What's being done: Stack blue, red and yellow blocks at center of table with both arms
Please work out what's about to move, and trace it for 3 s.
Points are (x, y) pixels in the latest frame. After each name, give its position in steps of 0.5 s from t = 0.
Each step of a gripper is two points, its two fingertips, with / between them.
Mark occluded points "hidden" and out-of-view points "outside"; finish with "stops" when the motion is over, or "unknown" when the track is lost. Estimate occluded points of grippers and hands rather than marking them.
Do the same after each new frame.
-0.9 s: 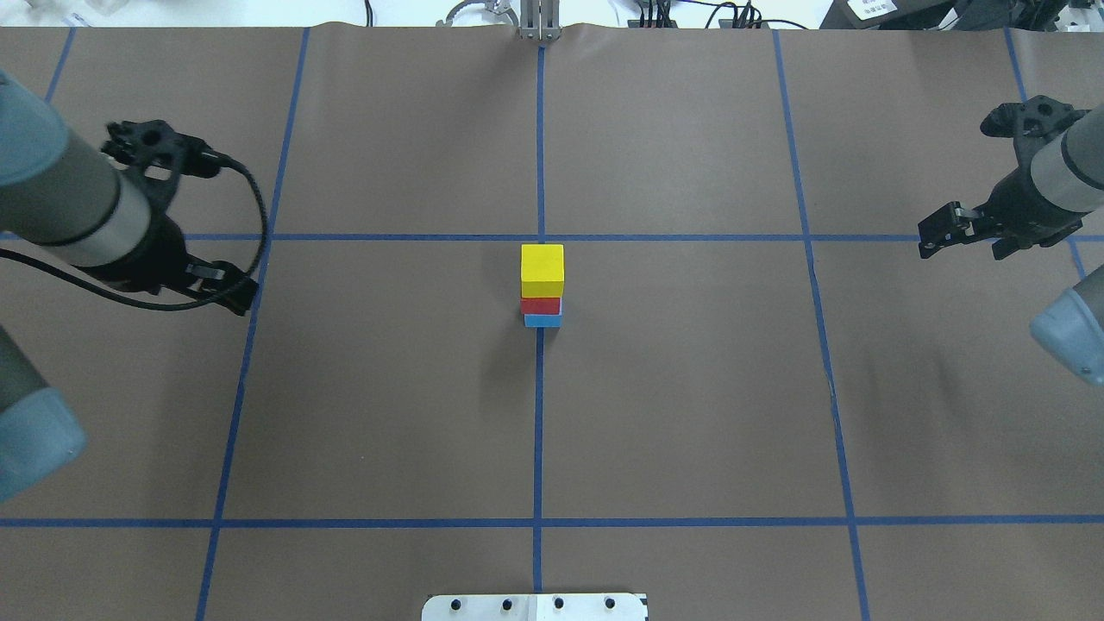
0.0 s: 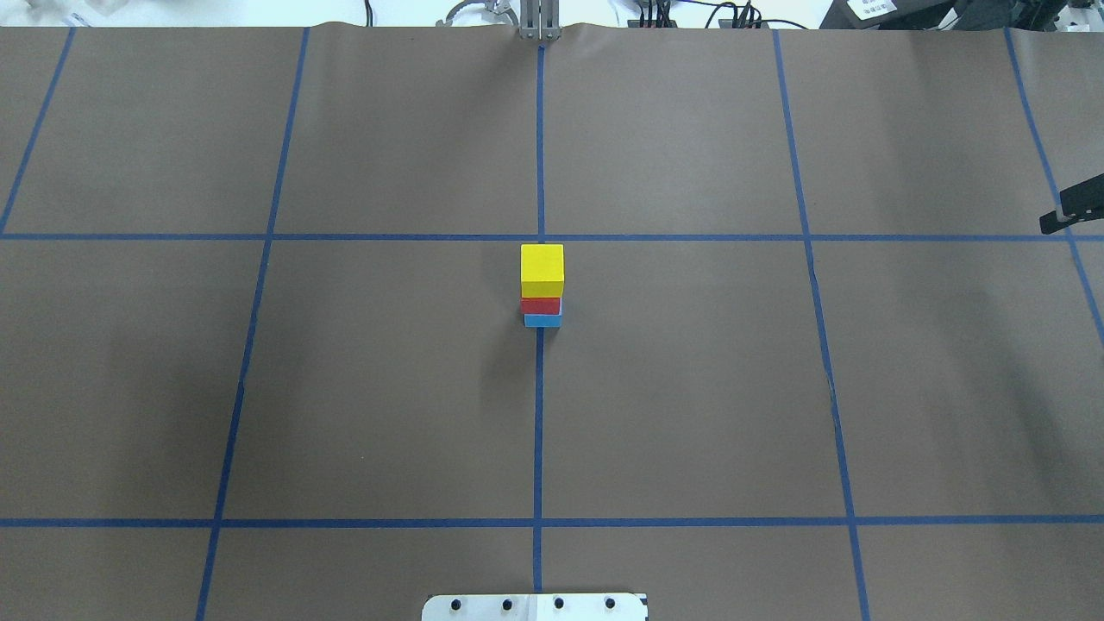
robot's right gripper: (1046, 228)/outside (1060, 219)/outside outside outside outside outside outside

